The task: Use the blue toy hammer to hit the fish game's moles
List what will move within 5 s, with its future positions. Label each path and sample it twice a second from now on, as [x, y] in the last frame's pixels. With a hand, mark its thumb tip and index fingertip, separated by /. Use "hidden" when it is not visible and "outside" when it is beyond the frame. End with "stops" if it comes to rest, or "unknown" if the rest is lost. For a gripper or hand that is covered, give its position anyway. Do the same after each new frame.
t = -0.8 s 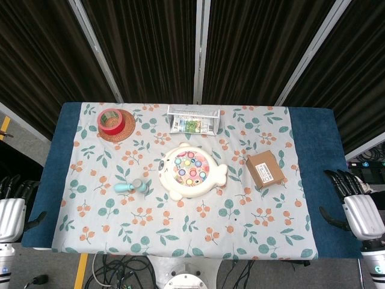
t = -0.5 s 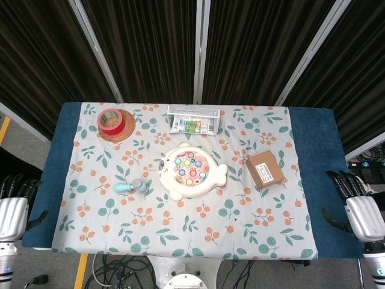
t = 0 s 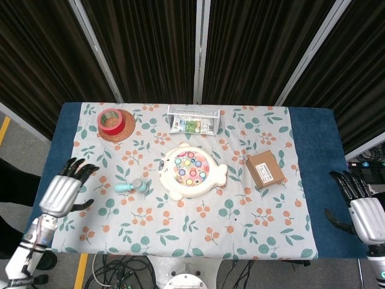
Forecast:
blue toy hammer: [132, 187] [132, 187] [132, 187] [132, 187] [132, 187] [133, 185] [141, 177] [153, 167] [169, 158] [173, 156] [174, 155]
left robot hand: [93, 200]/[99, 168] [132, 200]/[140, 176] [132, 195]/[137, 178] [135, 194]/[138, 178] [135, 192]/[138, 179] [135, 190]/[138, 178] [143, 181]/[146, 169] [155, 170]/[160, 158] [169, 160]/[176, 147] [173, 160]/[179, 146] [172, 159]/[180, 146]
right robot hand: [325, 209]/[330, 172] [328, 208]/[332, 172] [327, 207]/[331, 171] [326, 207]/[330, 170] [326, 207]/[330, 170] [326, 207]/[331, 171] [328, 209]/[333, 173] [330, 210]/[334, 174] [331, 210]/[335, 174] [332, 210]/[337, 174] [333, 210]/[338, 174]

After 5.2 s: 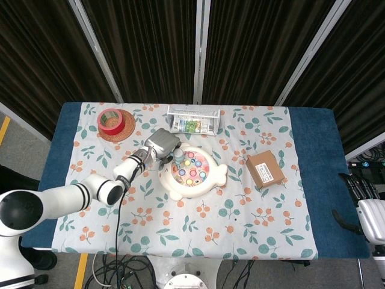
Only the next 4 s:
blue toy hammer: [174, 155] [176, 154] [175, 157] [167, 157] [141, 165] [137, 170] stops
left robot hand: [172, 158]/[180, 145] [173, 158]/[182, 146] [172, 161]/[182, 149] [167, 161]/[174, 148] [144, 170]/[149, 157] [141, 176]/[146, 162] [142, 177]/[147, 164] [141, 180]/[149, 162] [101, 165]/[102, 139]

